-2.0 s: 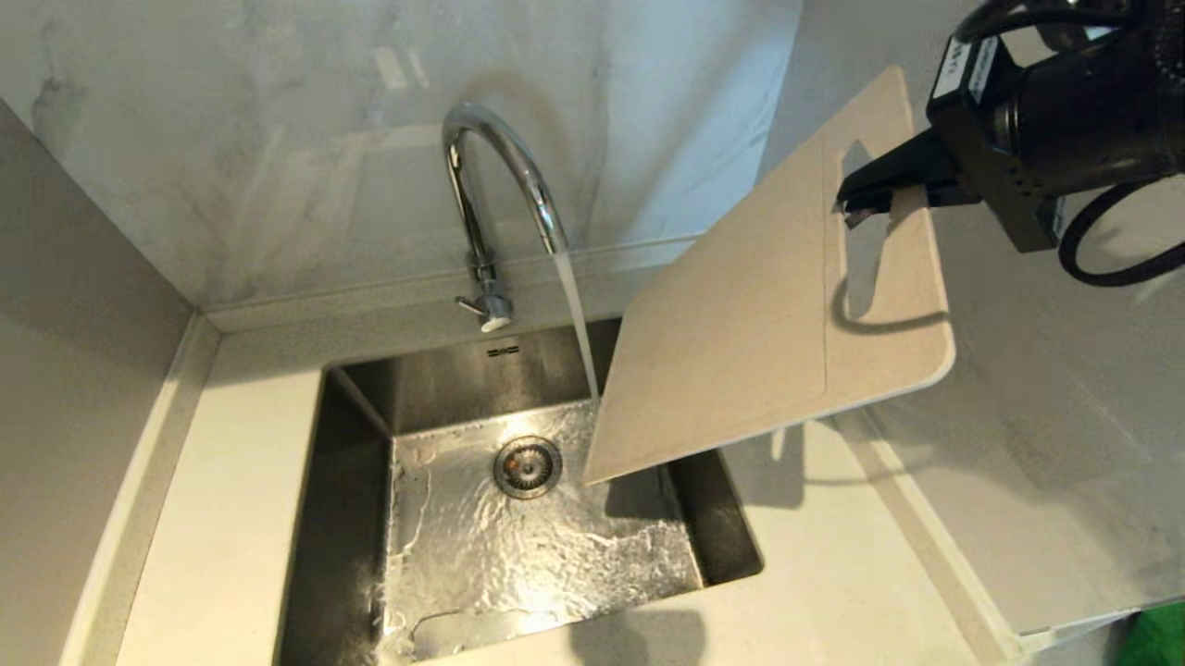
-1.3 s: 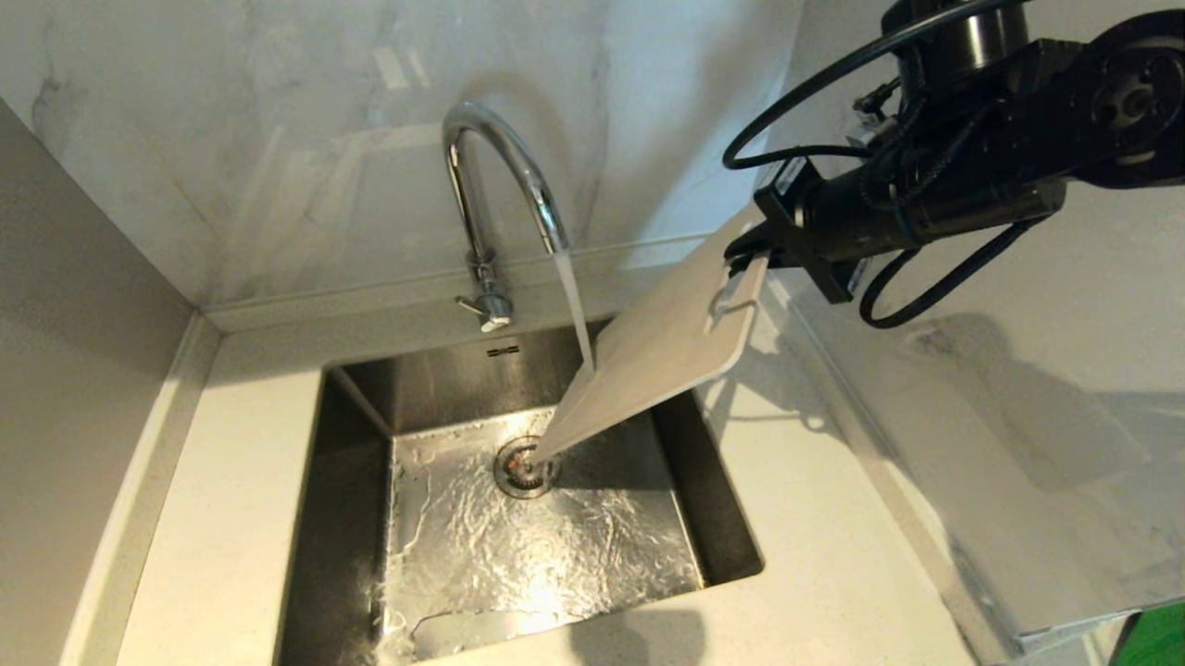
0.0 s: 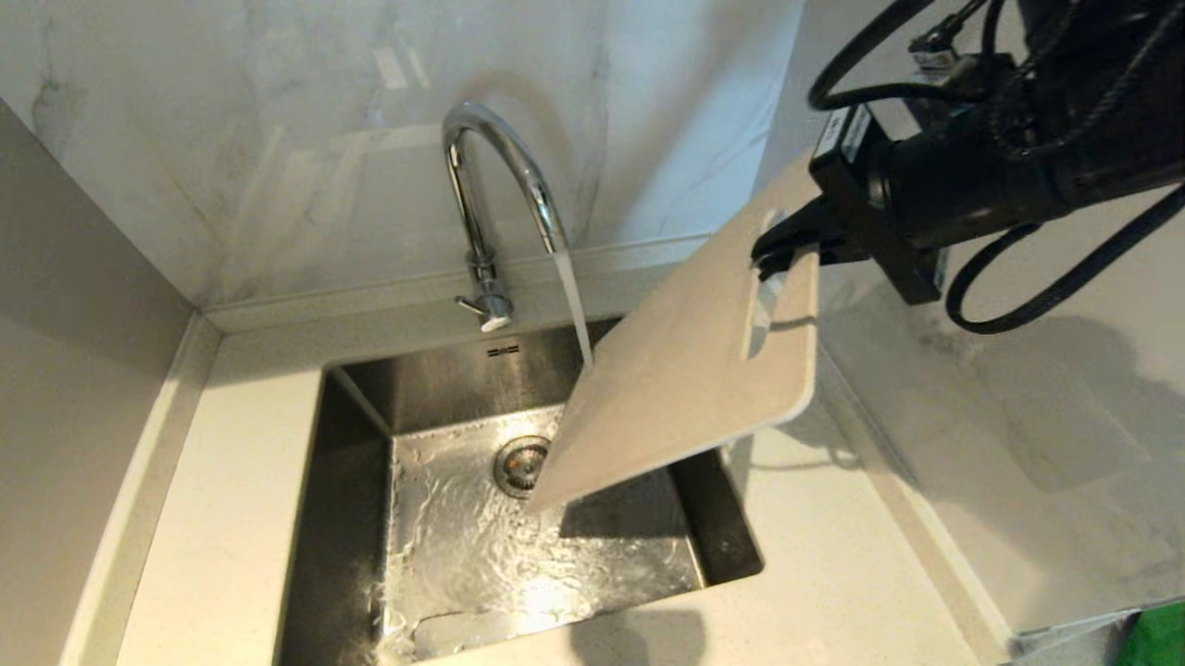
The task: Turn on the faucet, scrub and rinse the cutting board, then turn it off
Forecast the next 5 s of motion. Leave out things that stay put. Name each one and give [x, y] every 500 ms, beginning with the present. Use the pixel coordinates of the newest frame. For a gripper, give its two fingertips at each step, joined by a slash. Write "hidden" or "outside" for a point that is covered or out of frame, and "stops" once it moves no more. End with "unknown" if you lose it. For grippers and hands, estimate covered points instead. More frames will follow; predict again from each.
beige cutting board: [685, 352] [801, 384] [828, 379] [816, 394] [805, 410] [793, 422] [778, 416] [776, 400] [785, 398] [798, 398] [810, 394]
green and yellow sponge: hidden hidden [0, 596] [156, 491] [312, 386] [460, 313] [557, 369] [604, 415] [622, 458] [596, 532] [522, 626]
robot's left gripper: outside outside outside [143, 458]/[145, 459] [338, 370]/[340, 371] [469, 341]/[470, 341] [562, 405]/[564, 406] [608, 452]/[610, 454] [624, 488]/[627, 489] [598, 566]/[600, 568] outside
robot's right gripper: [758, 251]/[764, 258] [881, 233]/[887, 242] [916, 235]/[923, 245] [929, 252]/[935, 263] [896, 289]/[903, 299] [859, 281]/[866, 290] [846, 269]/[852, 278] [851, 259]/[857, 269] [862, 253]/[867, 263] [868, 248]/[874, 258] [878, 241]/[884, 252]

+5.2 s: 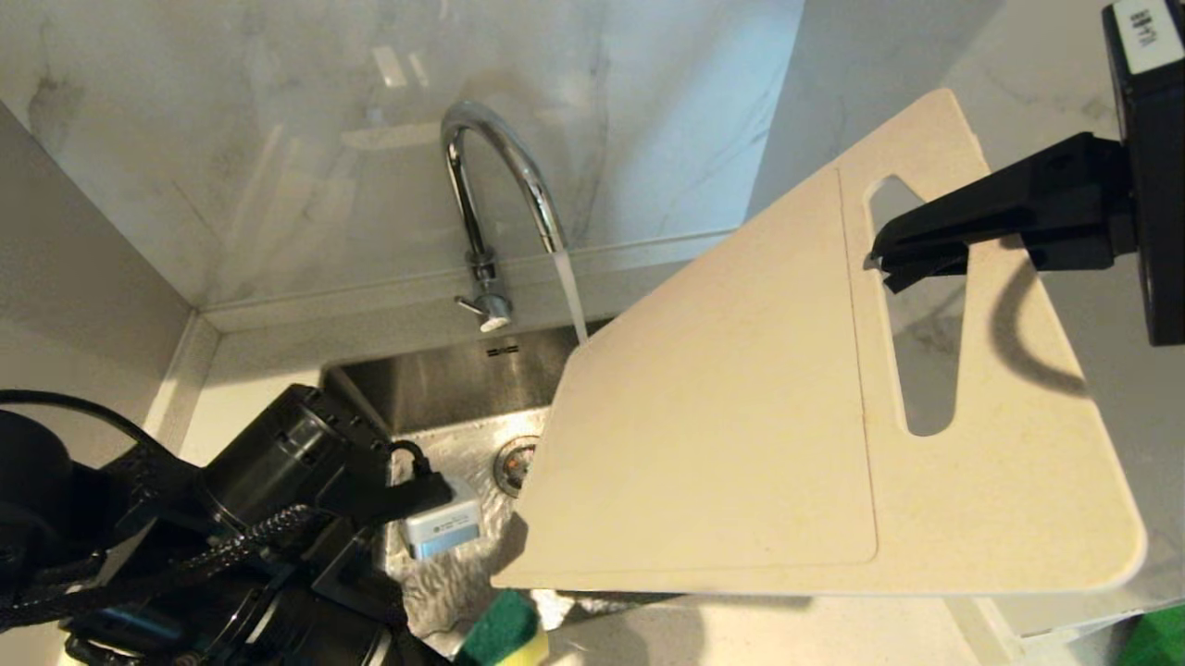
beige cutting board: [813, 390] [808, 420] [811, 425] [817, 430] [820, 418] [801, 413] [773, 425] [743, 435] [695, 404] [647, 373] [648, 362]
green and yellow sponge: [492, 653] [468, 483] [539, 459] [595, 462] [559, 490] [443, 473] [400, 434] [363, 396] [342, 403] [320, 410] [308, 415]
robot's left gripper: outside [474, 518]/[476, 521] [547, 455]/[549, 456] [595, 494]/[597, 495] [555, 516]/[556, 517] [440, 498]/[442, 498] [388, 439]/[390, 439] [367, 419]/[369, 419] [332, 418]/[334, 419] [320, 430]/[323, 430] [315, 442]/[317, 443]
robot's right gripper: [880, 241]/[886, 252] [872, 267]/[878, 278] [873, 270]/[878, 281] [877, 264]/[883, 275] [876, 251]/[882, 263] [864, 254]/[869, 266] [836, 271]/[842, 281] [801, 308]/[808, 316] [704, 286]/[710, 292] [679, 268]/[684, 274] [701, 259]/[705, 265]

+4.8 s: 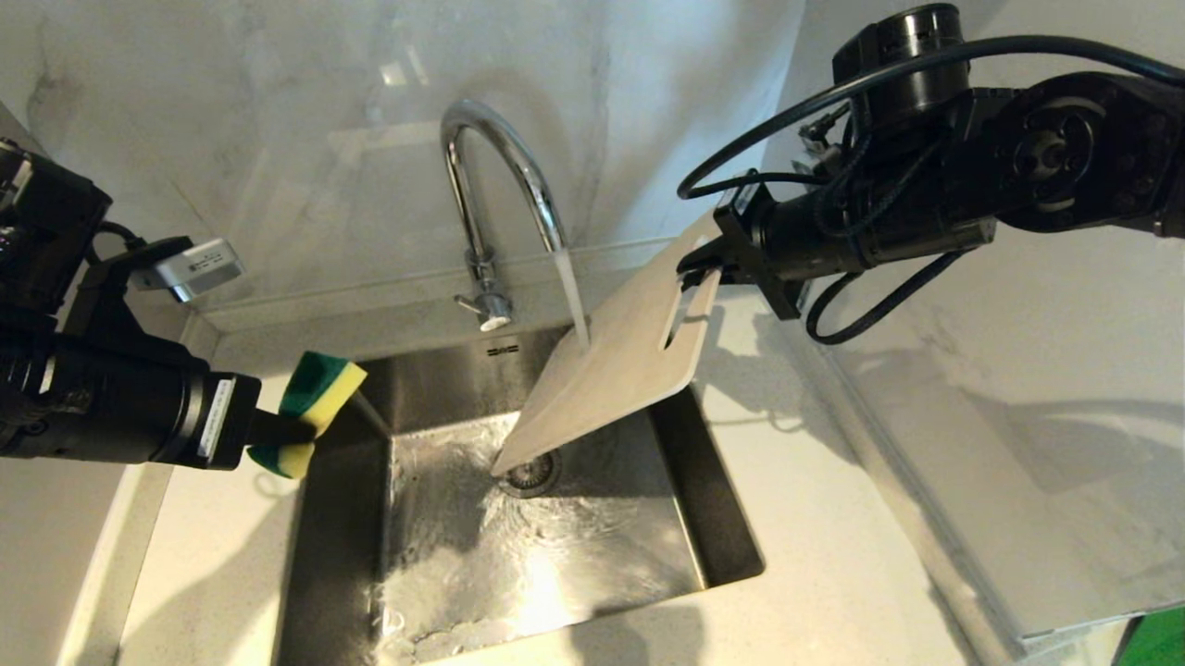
beige cutting board: [618, 355] [691, 373] [868, 505] [902, 568] [884, 601] [827, 609] [767, 627] [724, 637] [695, 610] [685, 602] [681, 620]
green and yellow sponge: [307, 414] [309, 416] [309, 410] [307, 414] [306, 420] [310, 430] [312, 442] [312, 449] [313, 452] stops
robot's left gripper: [315, 441]/[317, 441] [316, 442]/[318, 443] [317, 436]/[319, 437] [315, 440]/[317, 440] [314, 445]/[316, 445] [320, 455]/[322, 456] [319, 464]/[322, 465] [320, 472]/[322, 473] [320, 477]/[322, 477] stops
robot's right gripper: [685, 267]/[690, 273] [765, 260]/[771, 269] [996, 357]/[1004, 369] [1081, 516]/[1089, 524] [1021, 577]/[1030, 581] [953, 602]/[961, 605] [932, 664]/[940, 664] [897, 656]/[905, 654] [847, 568]/[860, 566] [864, 564]/[878, 564] [864, 612]/[878, 611]

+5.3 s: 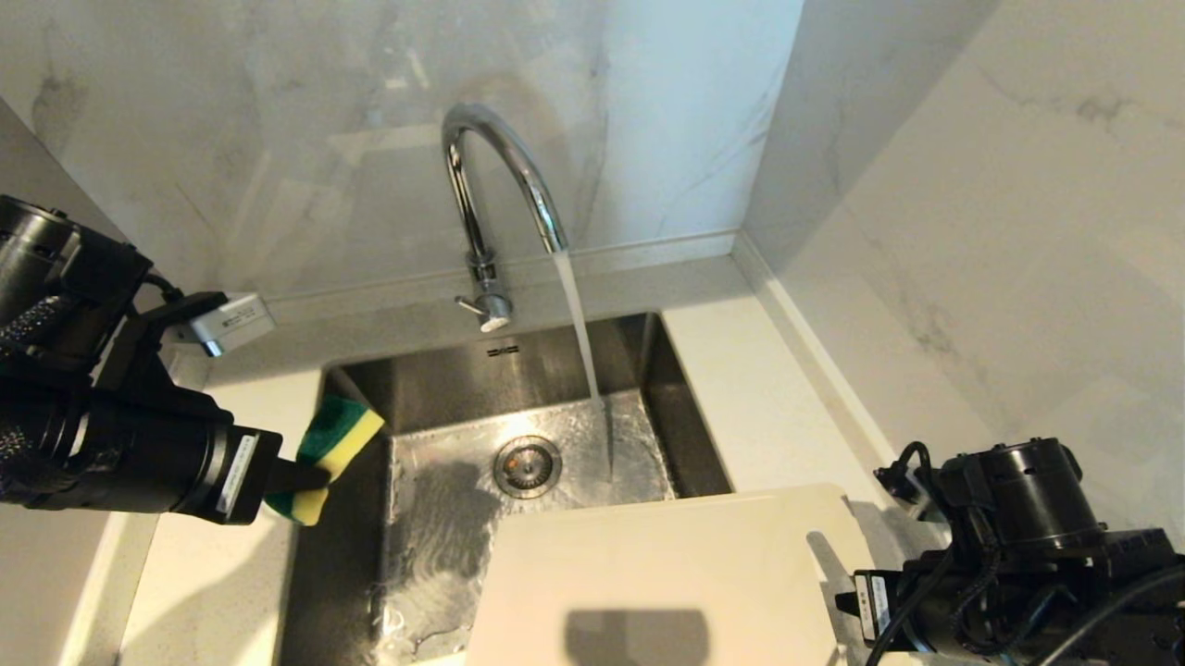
beige cutting board: [674, 625] [665, 620] [655, 615] stops
green and yellow sponge: [324, 459] [329, 459] [333, 459] [334, 459] [319, 462] [305, 466] [291, 471] [263, 476] [210, 493] [169, 528] [165, 548]
robot's left gripper: [329, 485]/[331, 486] [345, 488]/[347, 489] [348, 485]/[350, 486] [339, 486]/[341, 486] [327, 488]/[329, 488] [314, 492]/[316, 493] [304, 494]/[306, 495] [281, 494]/[283, 495] [227, 519]/[229, 520] [179, 561]/[181, 562] [177, 584]/[179, 586]
robot's right gripper: [847, 600]/[861, 600] [823, 588]/[867, 590] [807, 569]/[880, 576] [807, 569]/[846, 574] [957, 589]/[959, 590] outside outside outside outside outside outside

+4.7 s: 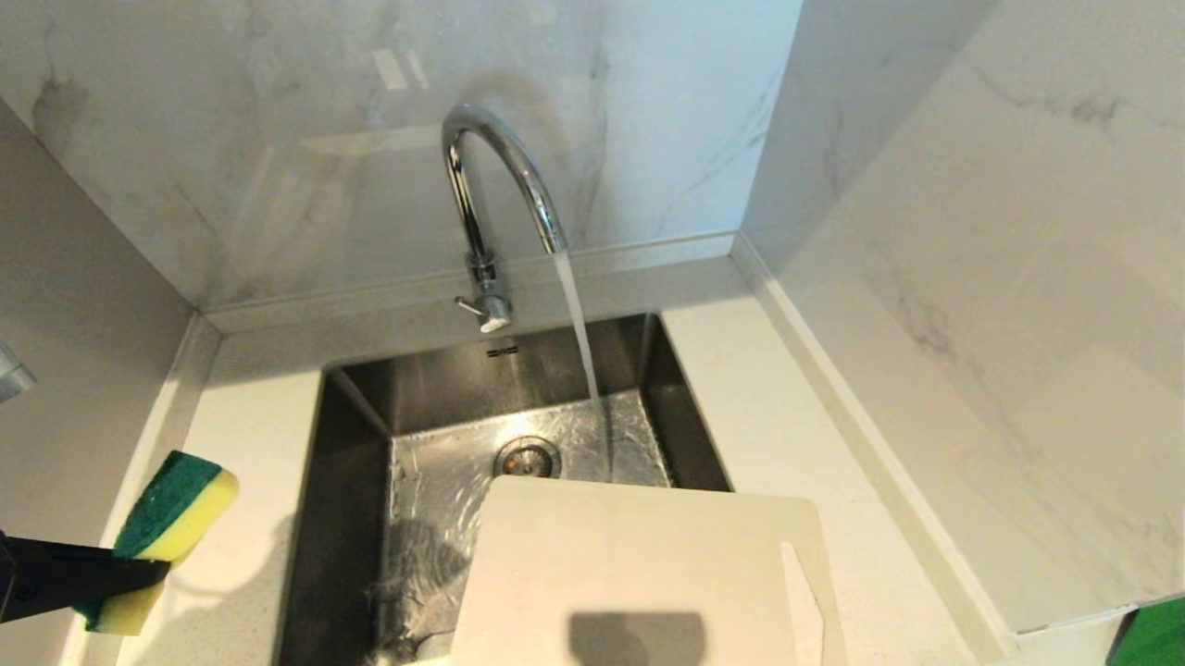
green and yellow sponge: [157, 542] [169, 551] [175, 543] [179, 535] [176, 534] [174, 532] [192, 511] [315, 475] [269, 468] [226, 462] [231, 485]
robot's left gripper: [174, 572]/[176, 574] [185, 582]/[186, 584] [193, 569]/[195, 571] [195, 563]/[197, 565] [191, 563]/[193, 565] [190, 561]/[192, 563] [201, 539]/[203, 540] [318, 494]/[320, 495] [283, 469]/[285, 469] [231, 483]/[233, 483] [228, 507]/[231, 506]

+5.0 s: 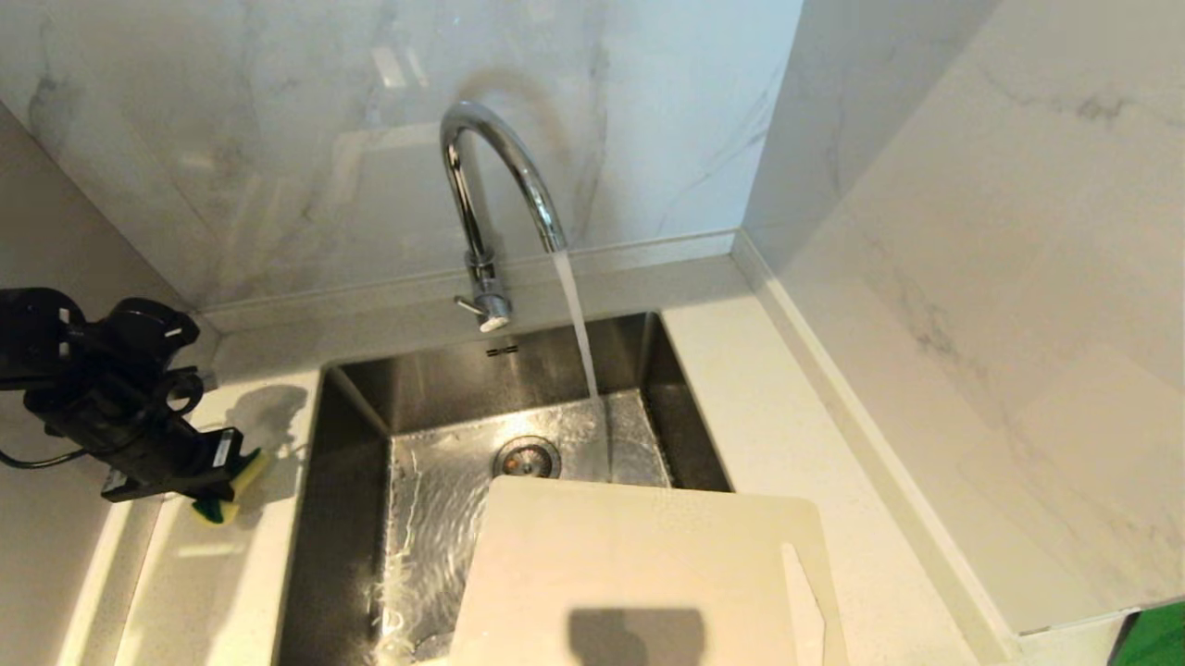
green and yellow sponge: [231, 485] [211, 503] [217, 514] stops
robot's left gripper: [228, 507]/[231, 506] [203, 523]/[213, 521] [179, 524]/[240, 512] [228, 446]/[298, 447] [344, 379]/[410, 387] [408, 380]/[437, 385] [439, 359]/[440, 359] [458, 342]/[460, 342] [460, 326]/[462, 326] stops

